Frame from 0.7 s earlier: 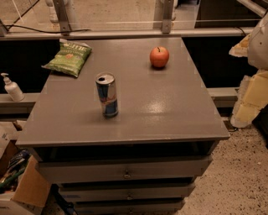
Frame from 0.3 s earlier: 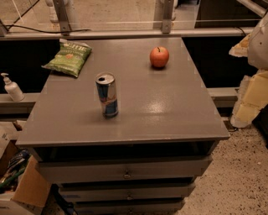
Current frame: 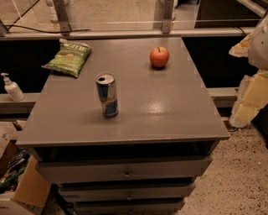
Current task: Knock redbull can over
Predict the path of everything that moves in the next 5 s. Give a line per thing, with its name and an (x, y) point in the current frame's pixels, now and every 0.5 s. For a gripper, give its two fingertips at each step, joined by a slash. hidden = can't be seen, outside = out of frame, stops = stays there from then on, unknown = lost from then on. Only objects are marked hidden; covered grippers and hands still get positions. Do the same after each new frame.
robot gripper: (234, 124)/(230, 52) (223, 132)/(222, 60) (202, 141)/(206, 69) (198, 140)/(203, 69) (183, 138)/(191, 70) (163, 135)/(176, 70) (137, 134)/(153, 73) (118, 129)/(137, 75) (104, 122)/(126, 73) (92, 113)/(118, 68) (86, 100)/(113, 60)

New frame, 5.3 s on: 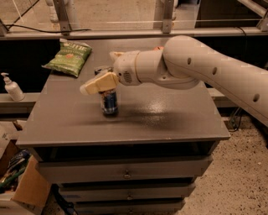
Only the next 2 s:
blue and silver Red Bull can: (107, 90) (104, 85) (109, 79) (116, 78) (120, 77)
robot gripper: (82, 90)/(111, 54) (85, 73)/(115, 42) (101, 65)/(133, 37) (124, 62)/(157, 34) (151, 60)/(184, 31)

